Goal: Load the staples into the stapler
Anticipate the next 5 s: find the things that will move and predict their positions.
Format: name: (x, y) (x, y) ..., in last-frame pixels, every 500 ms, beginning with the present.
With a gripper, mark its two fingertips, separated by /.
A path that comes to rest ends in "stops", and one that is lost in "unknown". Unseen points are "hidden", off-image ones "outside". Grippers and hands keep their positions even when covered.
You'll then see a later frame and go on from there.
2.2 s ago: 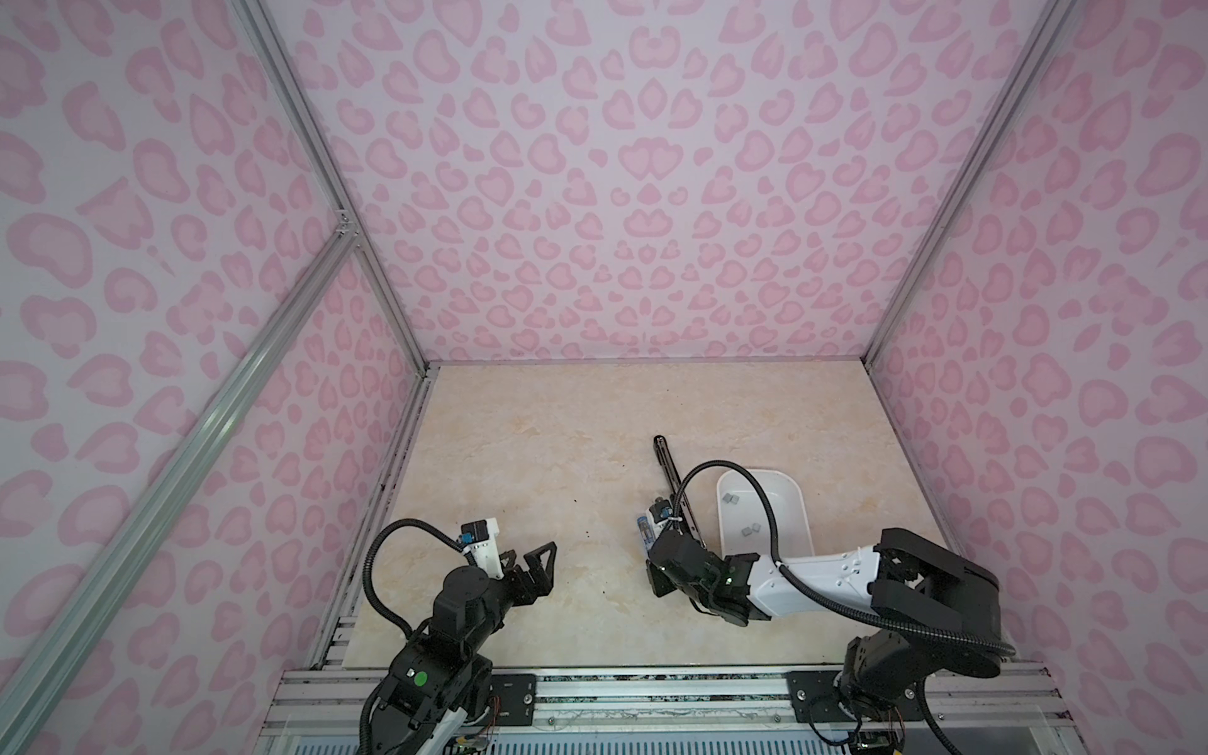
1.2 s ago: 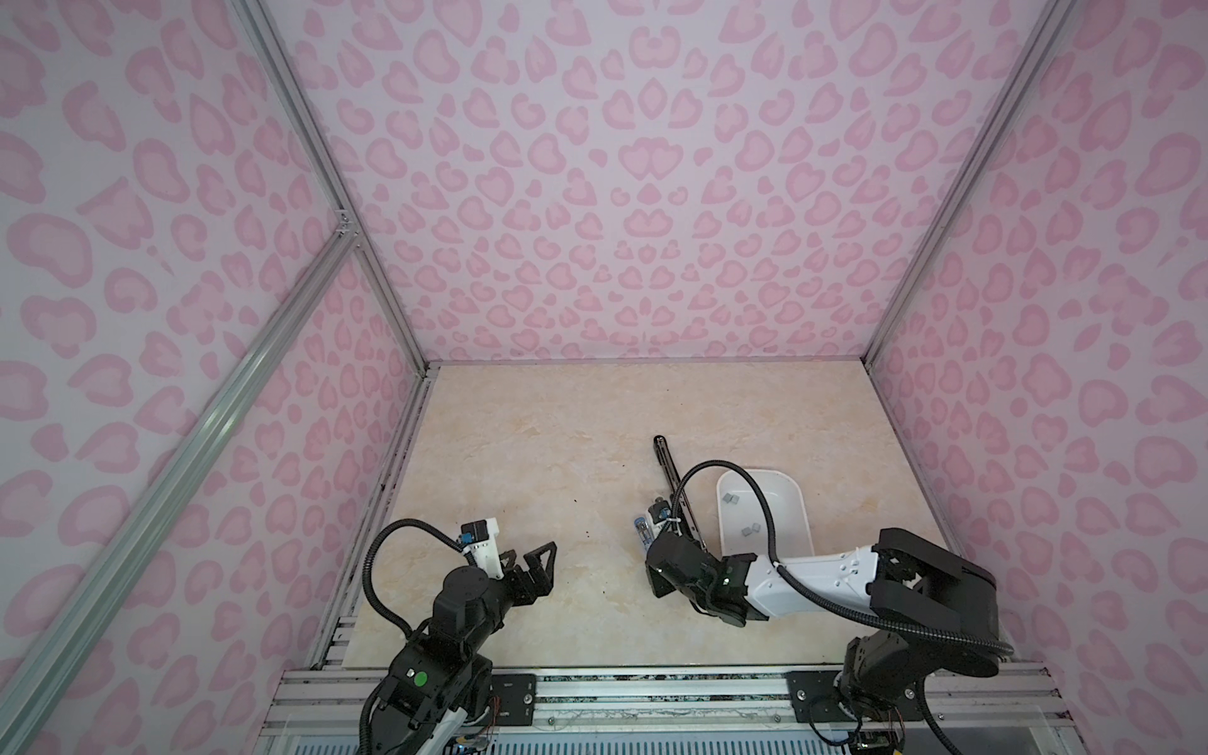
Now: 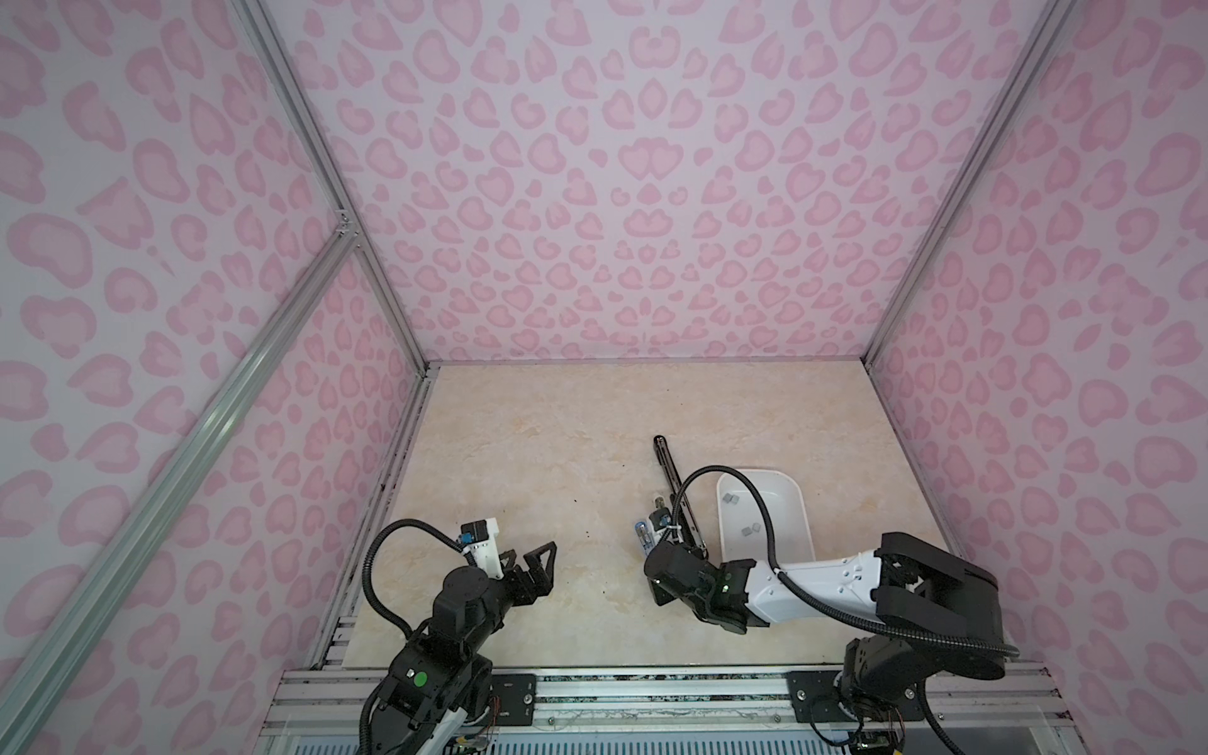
robot's left gripper: (516, 552)/(554, 545) (516, 552)/(554, 545) (514, 548)/(553, 541) (528, 546)/(568, 540) (514, 545)/(556, 537) (513, 545)/(555, 537) (534, 545)/(572, 538) (542, 539)/(579, 534) (554, 539)/(590, 533) (581, 536)/(619, 531) (598, 528)/(627, 524)
robot's right gripper: (652, 561)/(660, 557) (652, 551)/(660, 548) (656, 560)/(670, 553) (648, 572)/(675, 557) (651, 576)/(674, 562) (645, 567)/(661, 556) (650, 577)/(665, 566) (644, 573)/(654, 565) (641, 573)/(651, 566) (632, 575)/(642, 568) (631, 577)/(640, 569)

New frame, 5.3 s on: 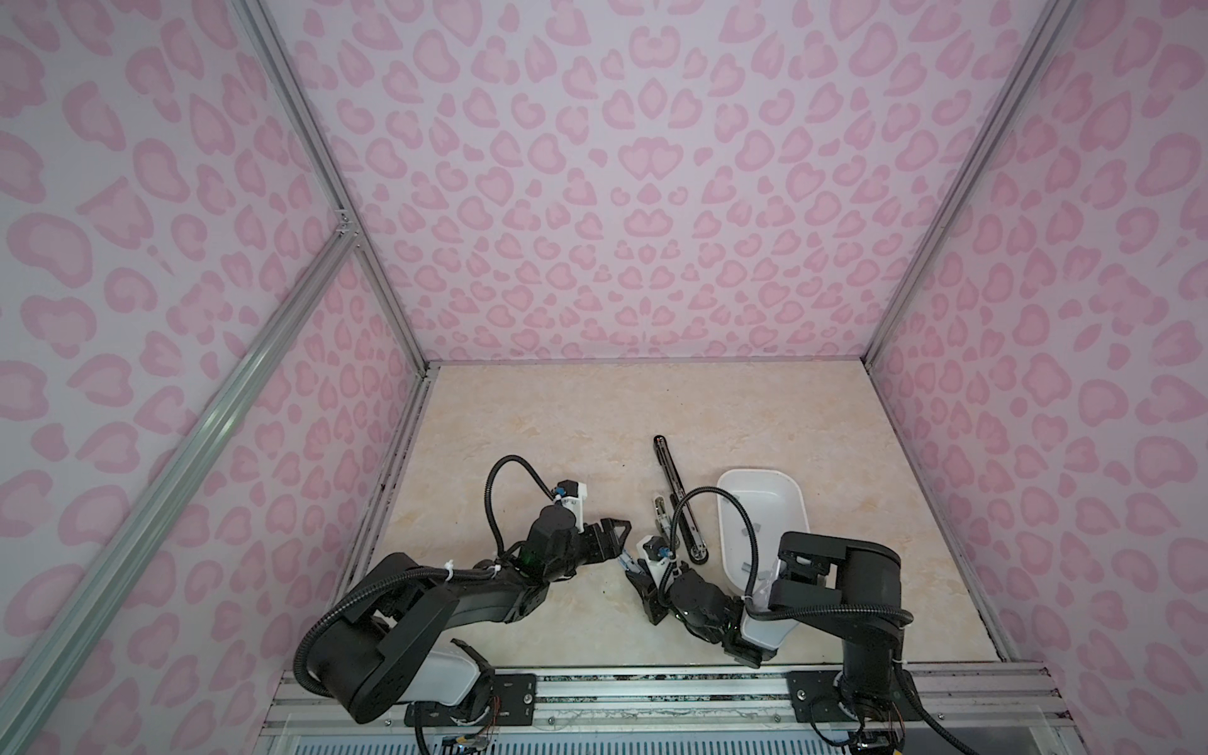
robot's left gripper: (603, 531)/(631, 527) (630, 535)/(650, 537) (625, 548)/(644, 550) (617, 552)/(639, 555) (610, 549)/(632, 552) (589, 549)/(611, 551) (582, 554)/(604, 556) stops
robot's right gripper: (630, 578)/(639, 570) (630, 577)/(639, 570) (631, 577)/(639, 570) (630, 586)/(644, 573) (646, 591)/(658, 579) (634, 567)/(642, 559) (625, 561)/(628, 558) stops

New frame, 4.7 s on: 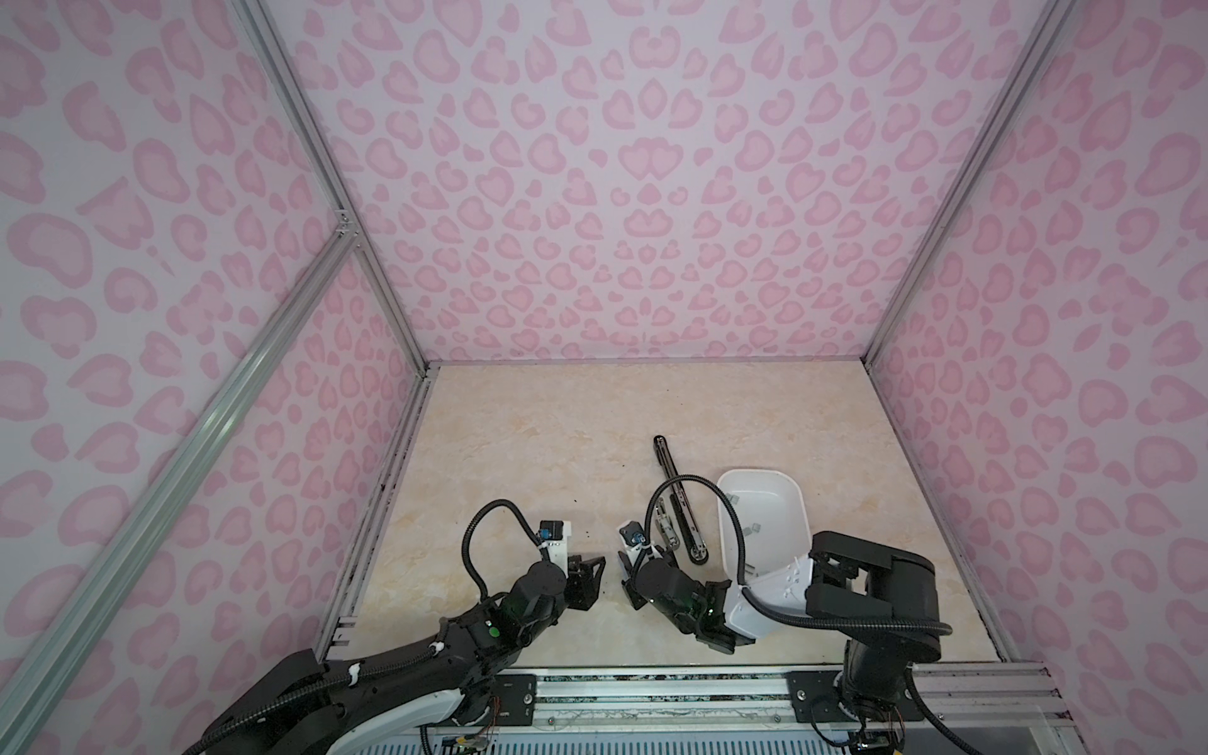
small blue stapler: (630, 570) (632, 570) (629, 568) (628, 564) (626, 571) hidden hidden hidden hidden (583, 521) (583, 521)
robot's left gripper: (582, 558)/(605, 561) (579, 556)/(602, 558) (576, 557)/(599, 560) (571, 557)/(596, 559) (567, 557)/(593, 559) (534, 565)/(572, 563) stops
robot's right gripper: (621, 555)/(627, 550) (623, 557)/(629, 553) (628, 557)/(633, 555) (623, 543)/(632, 538) (615, 549)/(642, 532) (621, 582)/(643, 563) (619, 563)/(629, 556) (589, 533)/(598, 529) (572, 524)/(587, 519) (586, 531)/(613, 519) (640, 530)/(665, 519)

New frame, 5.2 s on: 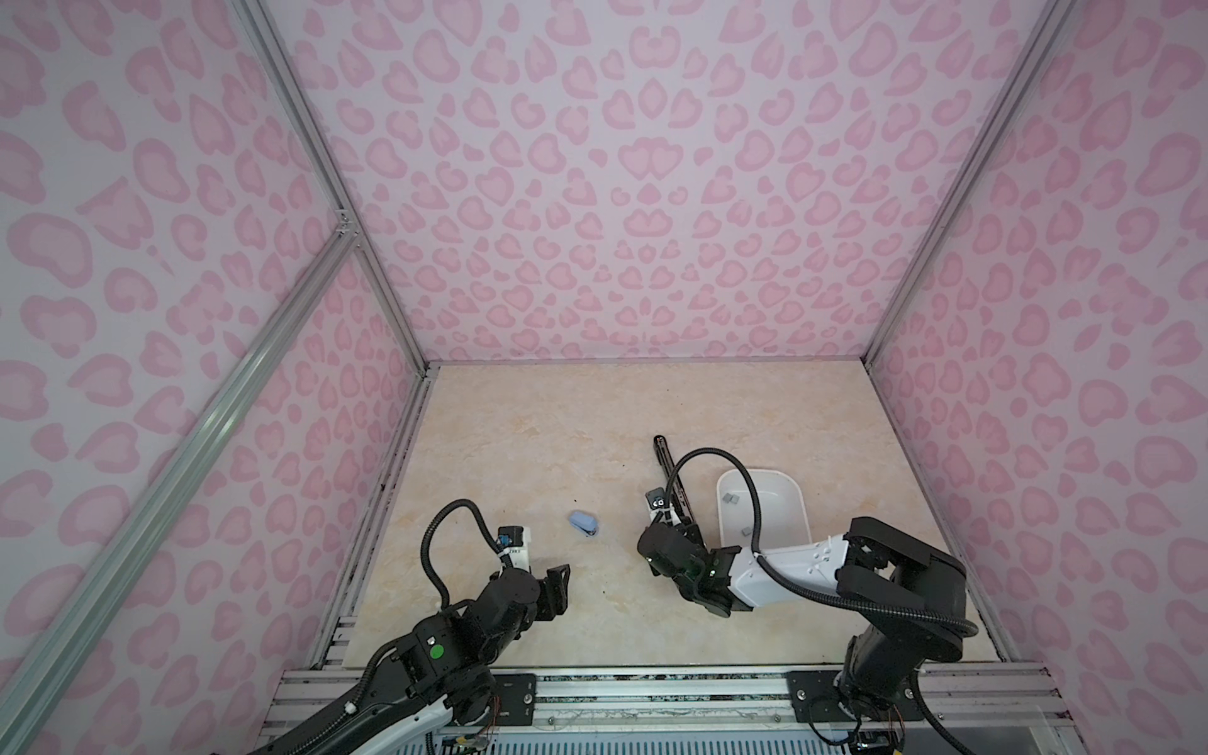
small beige stapler: (666, 523) (666, 523) (664, 523) (657, 531) (636, 552) (631, 561) stops
robot's left gripper: (532, 569)/(569, 568) (531, 570)/(569, 570) (531, 570)/(569, 569) (533, 569)/(570, 569) (538, 565)/(572, 564) (551, 569)/(585, 568) (563, 562)/(596, 561) (589, 545)/(621, 546) (605, 540)/(634, 540) stops
robot's right gripper: (647, 530)/(670, 520) (658, 541)/(680, 533) (660, 547)/(677, 541) (650, 556)/(661, 551) (636, 582)/(645, 574) (635, 595)/(648, 583) (634, 593)/(645, 582) (633, 587)/(645, 575) stops

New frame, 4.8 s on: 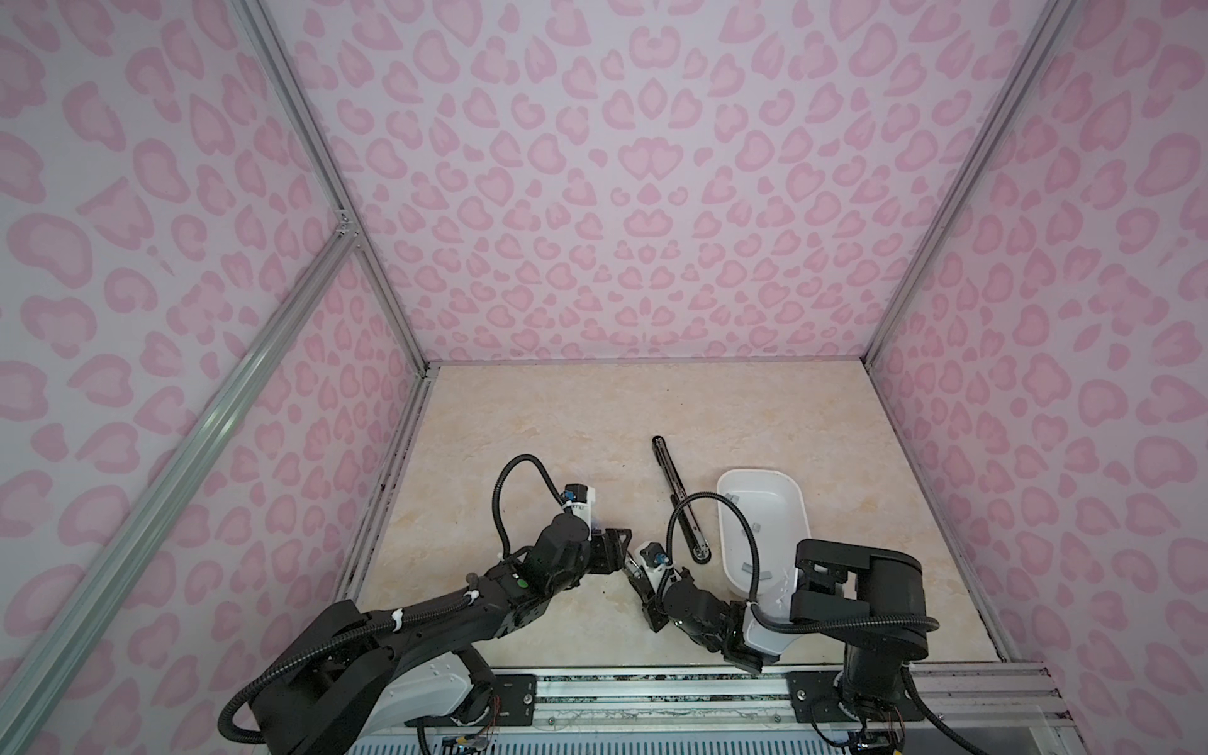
small beige stapler: (634, 564) (636, 564) (638, 569) (638, 570) (637, 569) (637, 569) (635, 567) (633, 566) (632, 568) (630, 564) (625, 540)
robot's left gripper: (603, 533)/(631, 534) (613, 534)/(640, 536) (623, 554)/(646, 560) (615, 556)/(638, 561) (603, 557)/(628, 561) (601, 558)/(626, 562) (599, 562)/(624, 566) (597, 555)/(623, 559) (557, 539)/(587, 540) (501, 551)/(545, 544) (503, 556)/(551, 550)
robot's right gripper: (631, 580)/(640, 573) (631, 580)/(640, 573) (633, 578)/(641, 571) (637, 581)/(653, 567) (641, 568)/(651, 558) (632, 566)/(640, 559) (632, 567)/(639, 562) (628, 556)/(638, 549) (623, 583)/(649, 558) (627, 577)/(644, 563) (620, 530)/(631, 524)

